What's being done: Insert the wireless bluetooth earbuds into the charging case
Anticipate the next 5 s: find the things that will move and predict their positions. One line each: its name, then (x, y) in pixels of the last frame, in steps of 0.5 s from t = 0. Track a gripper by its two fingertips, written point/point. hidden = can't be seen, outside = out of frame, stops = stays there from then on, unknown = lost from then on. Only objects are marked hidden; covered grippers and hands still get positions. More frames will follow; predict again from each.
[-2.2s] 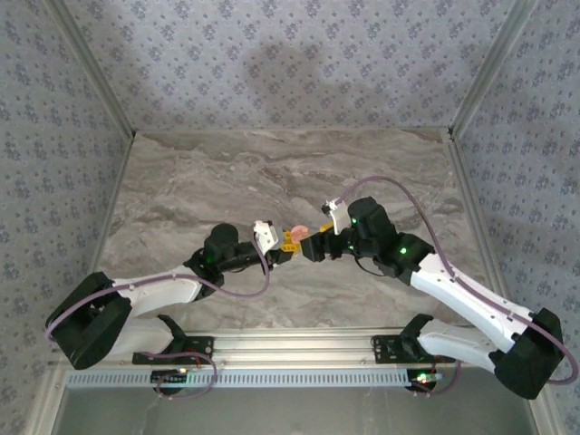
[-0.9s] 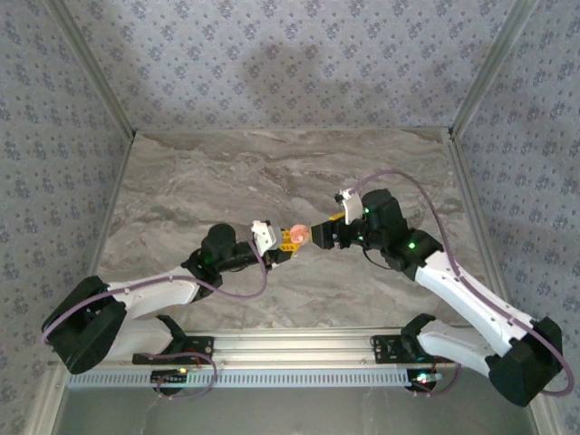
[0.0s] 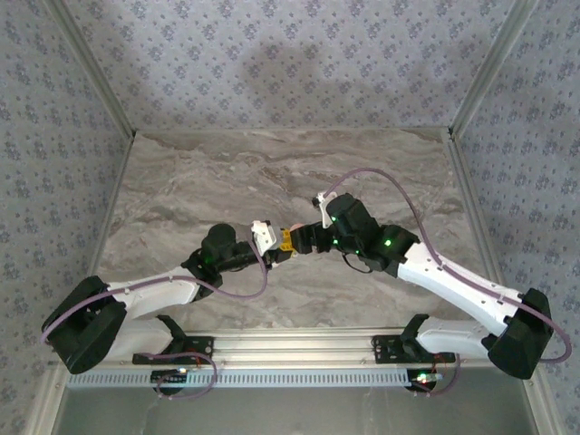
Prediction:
robot's right gripper: (294, 234)/(320, 226) (297, 235)/(323, 227) (300, 237)/(324, 229) (300, 234)/(323, 227) (305, 233)/(323, 226) (302, 241)/(318, 236) (302, 241)/(318, 236) (308, 237)/(324, 232) (309, 230)/(325, 226) (307, 230)/(322, 226) (304, 233)/(319, 228)

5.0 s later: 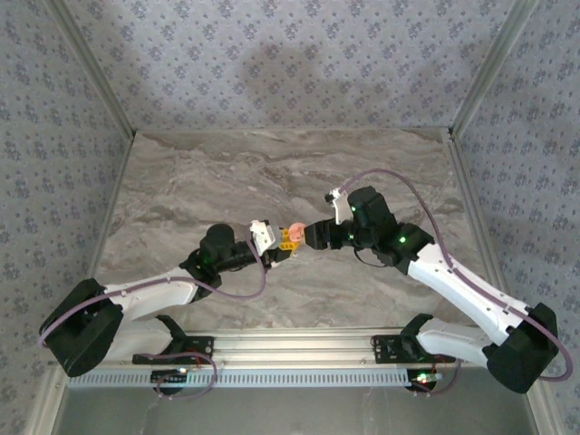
pink charging case: (297, 232) (297, 234) (297, 234) (292, 229) (266, 218) (258, 214) (257, 214) (254, 214) (249, 214) stops
pink earbud: (300, 236) (300, 237) (300, 237) (295, 232) (269, 218) (262, 214) (261, 213) (258, 213) (253, 213) stops
robot's left gripper: (296, 237)/(297, 242) (295, 238)/(297, 243) (295, 238)/(297, 243) (293, 236)/(295, 241) (265, 224)/(268, 226) (259, 218)/(262, 219) (258, 219)/(261, 220) (256, 220)/(259, 221) (250, 218)/(253, 218) stops
robot's right gripper: (304, 233)/(319, 228) (306, 235)/(321, 230) (304, 234)/(318, 230) (307, 236)/(322, 232) (312, 230)/(329, 228) (309, 218)/(320, 209) (306, 219)/(311, 205) (312, 229)/(310, 214) (307, 239)/(300, 226) (303, 238)/(295, 226) (300, 238)/(293, 229)

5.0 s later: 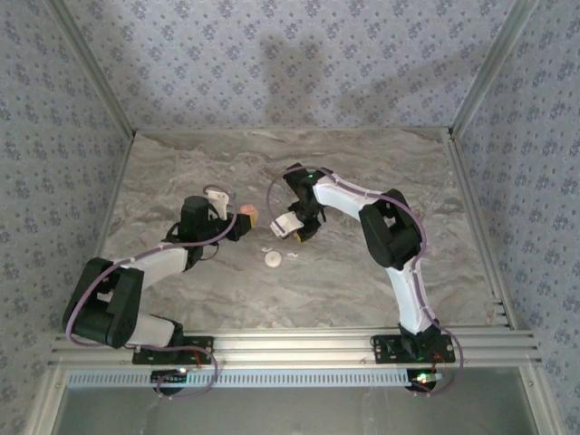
pink charging case: (248, 214) (248, 214) (249, 212) (250, 213) (259, 212) (275, 214) (283, 220) (282, 219) stops
pink earbud: (252, 213) (252, 213) (253, 211) (254, 212) (263, 212) (279, 215) (285, 222) (285, 222) hidden hidden hidden
pink earbud: (296, 233) (296, 233) (295, 234) hidden (295, 218) (297, 209) (289, 212) (286, 214) (282, 216) stops
robot's left gripper: (249, 218)/(252, 218) (249, 217)/(252, 218) (250, 216)/(253, 216) (250, 217)/(253, 218) (259, 217)/(262, 217) (274, 219)/(277, 221) (281, 226)/(284, 230) (283, 225)/(285, 229) stops
robot's right gripper: (300, 238)/(293, 230) (300, 236)/(294, 229) (299, 236)/(296, 231) (297, 233)/(295, 227) (296, 222)/(296, 217) (297, 213)/(298, 209) (289, 215)/(291, 212) (285, 216)/(287, 213) (282, 220)/(284, 216) stops

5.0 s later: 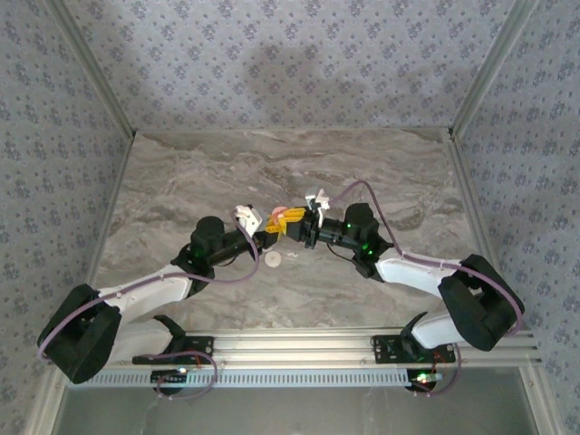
pink charging case: (280, 216) (280, 216) (277, 229) (281, 237) stops
pink earbud: hidden hidden (281, 232) (284, 240) stops
pink earbud: (280, 216) (280, 215) (306, 220) hidden hidden (348, 266) stops
robot's left gripper: (280, 222)/(282, 226) (279, 222)/(282, 226) (275, 235)/(278, 239) (279, 243)/(282, 248) stops
robot's right gripper: (279, 220)/(282, 216) (279, 219)/(282, 215) (305, 224)/(308, 222) (333, 252)/(337, 252) (343, 261)/(347, 261) (341, 264)/(355, 264) (345, 252)/(361, 249) (340, 264)/(354, 260) (342, 267)/(353, 263) stops

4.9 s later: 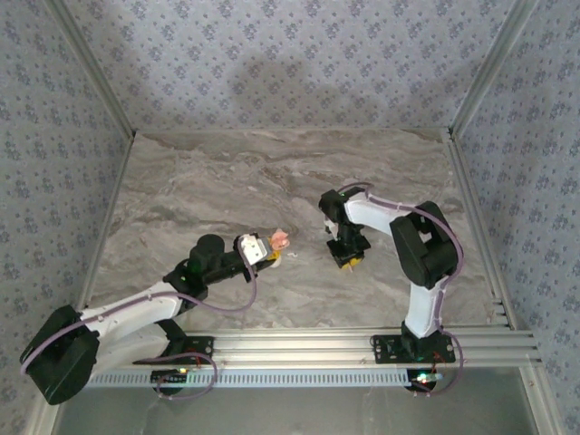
pink charging case: (279, 240) (283, 241) (283, 241) (283, 241) (282, 240) (283, 238) (287, 234) stops
pink earbud: (282, 243) (285, 244) (285, 244) (285, 244) (285, 242) (287, 241) (291, 237) stops
pink earbud: (349, 266) (349, 266) (349, 266) (349, 266) (351, 266) hidden (304, 220) (296, 222) (290, 225) (288, 227) (288, 230)
robot's left gripper: (276, 246)/(278, 250) (279, 247)/(282, 251) (280, 246)/(282, 250) (280, 246)/(282, 250) (279, 245)/(281, 249) (280, 244)/(283, 248) (284, 240)/(287, 244) (287, 237)/(290, 241) stops
robot's right gripper: (345, 266)/(352, 264) (341, 248)/(348, 247) (344, 261)/(354, 259) (345, 265)/(353, 262) (347, 265)/(352, 263) (343, 249)/(348, 247) (317, 219)/(320, 217) (294, 223)/(297, 220) (289, 227)/(292, 224) (289, 230)/(292, 227) (289, 233)/(292, 230)

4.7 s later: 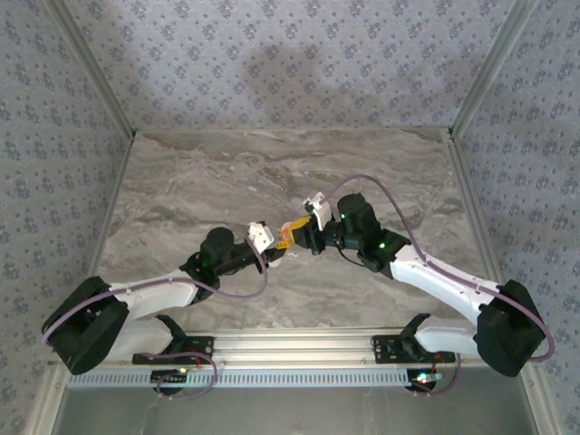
robot's right gripper: (289, 231)/(292, 228) (289, 235)/(292, 231) (287, 241)/(292, 234) (295, 233)/(304, 224) (295, 238)/(301, 234) (292, 238)/(297, 235) (286, 241)/(290, 239) (291, 242)/(296, 239) (291, 240)/(293, 238) (285, 237)/(287, 236) (288, 236)/(291, 233)

